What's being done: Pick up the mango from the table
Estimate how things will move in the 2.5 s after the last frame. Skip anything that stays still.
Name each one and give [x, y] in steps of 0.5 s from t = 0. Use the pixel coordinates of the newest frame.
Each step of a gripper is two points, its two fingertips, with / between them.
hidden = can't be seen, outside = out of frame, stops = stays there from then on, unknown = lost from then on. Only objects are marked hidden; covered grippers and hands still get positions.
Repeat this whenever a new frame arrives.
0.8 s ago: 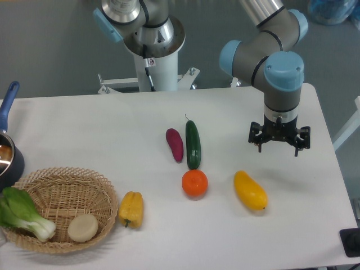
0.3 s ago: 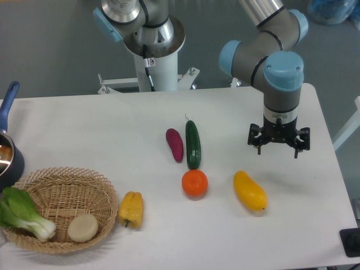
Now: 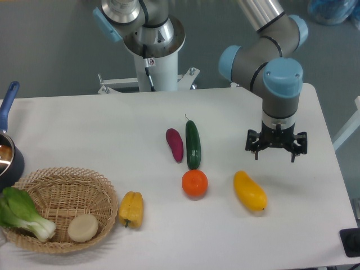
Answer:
yellow mango: [250, 191] [250, 191] [250, 191] [250, 191] [252, 198] [259, 199]
gripper: [293, 158]/[260, 155] [274, 172]/[243, 176] [263, 181]/[234, 185] [259, 184]/[231, 189] [259, 193]/[242, 196] [258, 195]/[251, 196]

